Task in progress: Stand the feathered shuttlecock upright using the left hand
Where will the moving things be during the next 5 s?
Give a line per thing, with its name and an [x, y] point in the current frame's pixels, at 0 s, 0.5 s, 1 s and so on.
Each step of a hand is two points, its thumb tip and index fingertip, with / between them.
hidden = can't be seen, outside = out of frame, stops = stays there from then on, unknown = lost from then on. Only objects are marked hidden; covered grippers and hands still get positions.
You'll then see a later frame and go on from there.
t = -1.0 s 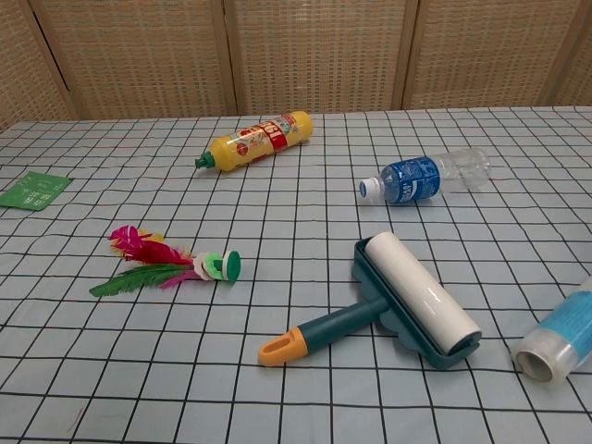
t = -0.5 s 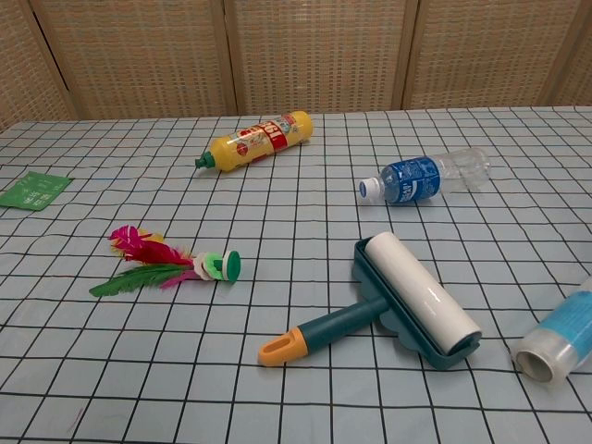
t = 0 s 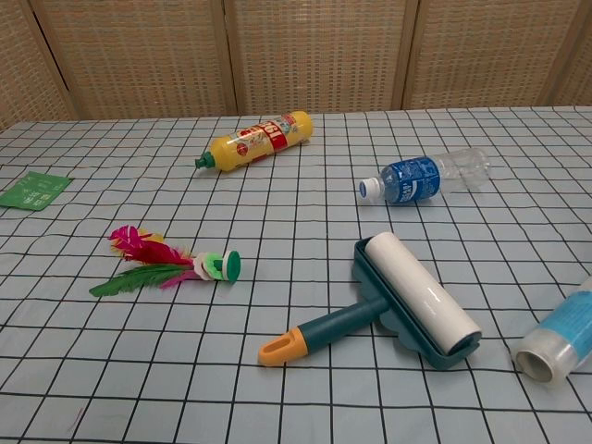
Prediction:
colourful feathered shuttlecock: [165, 263] [165, 263] [165, 263] [165, 263] [165, 263] [166, 263] [163, 267] [161, 271] [158, 274] [154, 265] [122, 210]
left five-fingered robot hand: outside outside [32, 225]/[62, 188] [94, 243]/[115, 215] [116, 247]/[134, 223] [123, 258]/[142, 232] [116, 263]/[128, 245] [120, 256]/[125, 250] [116, 261]/[117, 253] [109, 239]/[109, 232] [103, 172]/[106, 165]

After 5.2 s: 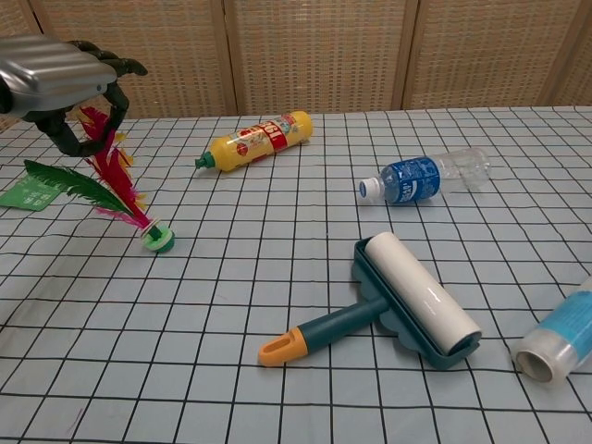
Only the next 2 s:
colourful feathered shuttlecock: [109, 188] [96, 174] [93, 180] [119, 174] [119, 174]
left five-fingered robot hand: [101, 145]/[105, 138] [92, 133]/[94, 129] [86, 140]/[103, 125] [82, 127]/[143, 43] [36, 66]/[83, 0]

